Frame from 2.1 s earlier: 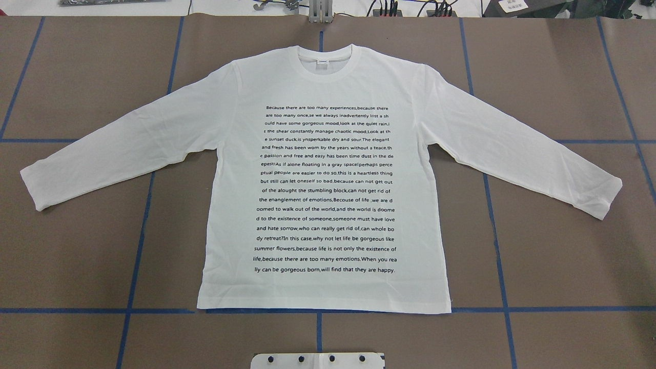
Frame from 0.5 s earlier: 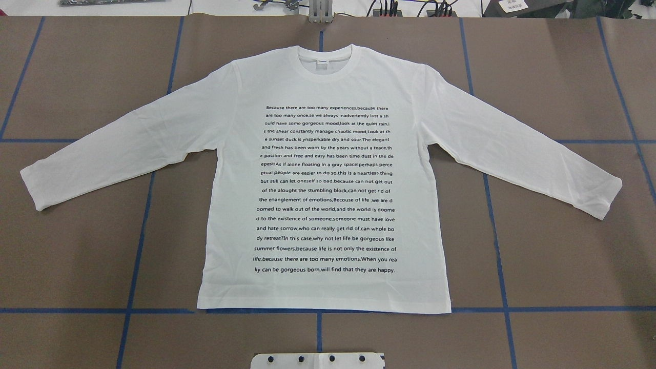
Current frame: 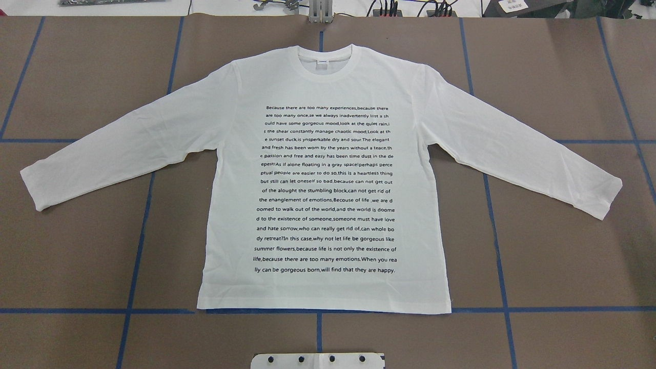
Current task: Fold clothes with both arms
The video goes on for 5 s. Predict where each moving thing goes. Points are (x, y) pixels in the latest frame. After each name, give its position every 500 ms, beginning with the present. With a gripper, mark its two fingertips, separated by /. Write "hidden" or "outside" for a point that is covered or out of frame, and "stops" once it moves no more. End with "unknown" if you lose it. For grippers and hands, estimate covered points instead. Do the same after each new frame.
white long-sleeve printed shirt: (322, 174) (322, 174) (322, 174) (322, 174) (322, 174) (322, 174) (322, 174) (315, 175) (306, 176) (297, 177) (294, 177)
robot's right gripper: outside (631, 165)/outside (612, 175)/(644, 179) (601, 175)/(630, 178) (609, 184)/(631, 187) (618, 188)/(621, 188) (614, 177)/(614, 177) (559, 146)/(559, 146) (402, 98)/(402, 98) (274, 94)/(274, 95) (234, 111)/(234, 111)

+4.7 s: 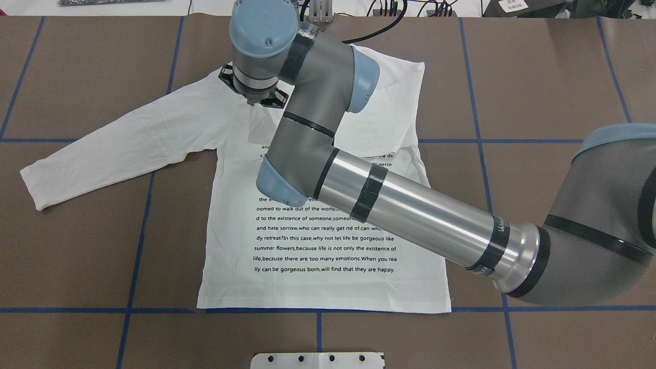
robot's left gripper: outside outside outside outside outside/(6, 130) outside/(24, 152) (7, 165)/(33, 164) (13, 171)/(38, 171) (19, 174)/(40, 174) (35, 171)/(35, 171) (70, 137)/(70, 137)
robot's right gripper: (254, 100)/(254, 100) (232, 114)/(232, 114) (213, 125)/(221, 128) (180, 118)/(218, 132) (182, 107)/(227, 125) (234, 115)/(277, 131) (246, 118)/(288, 133) (254, 123)/(295, 137) (256, 124)/(298, 138) (260, 125)/(301, 139) (297, 118)/(337, 131)

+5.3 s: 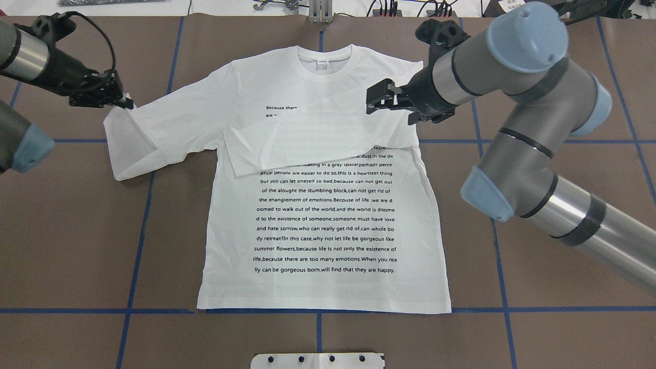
white long-sleeve printed shirt: (305, 177) (312, 178) (320, 181) stops
robot's left gripper: (131, 107)/(132, 106) (239, 93)/(240, 93) (344, 114)/(345, 114) (390, 137)/(391, 137) (401, 147)/(402, 146) (411, 147)/(411, 146) (409, 150)/(420, 140) (397, 156)/(428, 129) (328, 167)/(366, 155) (255, 161)/(291, 166) (196, 166)/(234, 174)
robot's right gripper: (369, 109)/(407, 119) (435, 105)/(471, 112) (457, 116)/(493, 122) (470, 121)/(507, 127) (471, 121)/(508, 127) (470, 121)/(507, 127) (472, 121)/(509, 128) (482, 119)/(520, 129) (513, 129)/(550, 148) (496, 170)/(531, 194) (447, 224)/(480, 248)

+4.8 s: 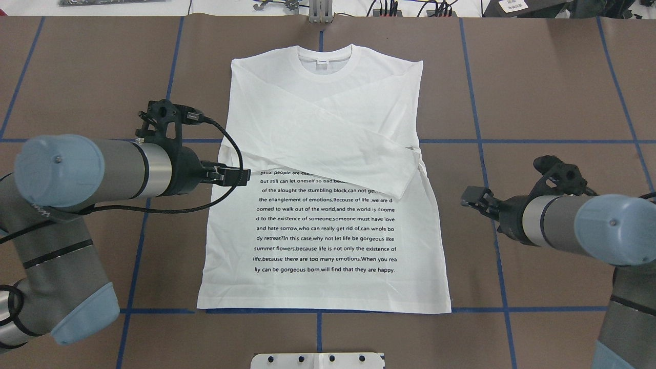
robot's left gripper: (214, 166)/(249, 173) (186, 170)/(224, 176) (189, 188)/(225, 192) (190, 191)/(226, 196) (188, 189)/(225, 194) (189, 189)/(225, 194) (194, 209)/(229, 207) (199, 257)/(232, 253) (192, 276)/(225, 269) (190, 299)/(223, 290) (195, 309)/(223, 301)
robot's right gripper: (465, 201)/(498, 225) (432, 254)/(464, 280) (419, 286)/(449, 312) (428, 294)/(452, 316) (434, 299)/(449, 312) (442, 305)/(442, 305) (444, 306)/(444, 306) (443, 310)/(443, 310) stops

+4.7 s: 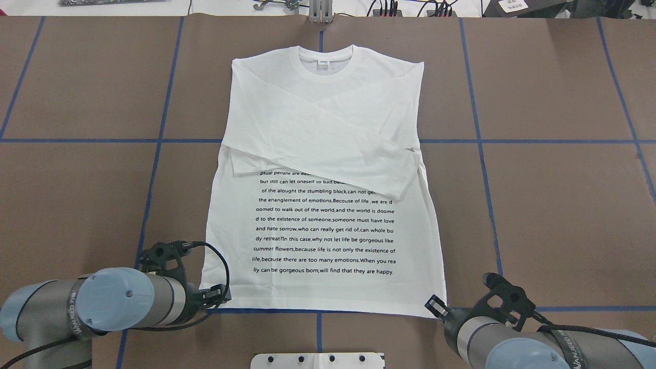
white long-sleeve printed shirt: (324, 184) (324, 184) (324, 184) (324, 184) (324, 184) (324, 184) (324, 184) (324, 184) (326, 194) (328, 205) (330, 211)
robot's left gripper: (192, 305)/(224, 296) (195, 309)/(222, 302) (193, 308)/(218, 301) (191, 310)/(216, 303) (192, 309)/(214, 303) (193, 306)/(213, 301) (204, 299)/(207, 299) (210, 295)/(212, 295) (216, 299)/(218, 299) (223, 329)/(224, 328) (227, 323)/(228, 323)
robot's right gripper: (441, 312)/(441, 312) (441, 311)/(441, 311) (441, 311)/(441, 311) (441, 311)/(442, 311) (441, 311)/(442, 311) (442, 311)/(442, 311) (442, 312)/(442, 312) (442, 311)/(442, 311) (438, 324)/(438, 324) (444, 344)/(444, 344) (448, 331)/(448, 331)

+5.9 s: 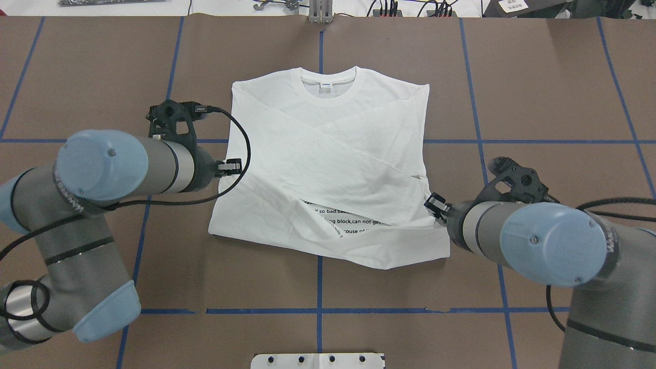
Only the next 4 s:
white long-sleeve printed shirt: (329, 169) (329, 156) (329, 143) (329, 139) (328, 136) stops
robot's left gripper: (229, 172)/(231, 172) (224, 117)/(225, 116) (230, 95)/(231, 95) (230, 83)/(231, 83) (227, 81)/(228, 81) (230, 80)/(231, 80) (227, 80)/(229, 80) (222, 72)/(226, 72) (222, 65)/(229, 64)
robot's right gripper: (440, 218)/(440, 218) (442, 139)/(442, 139) (431, 95)/(431, 95) (430, 79)/(431, 79) (437, 76)/(437, 76) (437, 77)/(437, 78) (432, 74)/(441, 81) (429, 68)/(445, 82) (423, 108)/(441, 125)

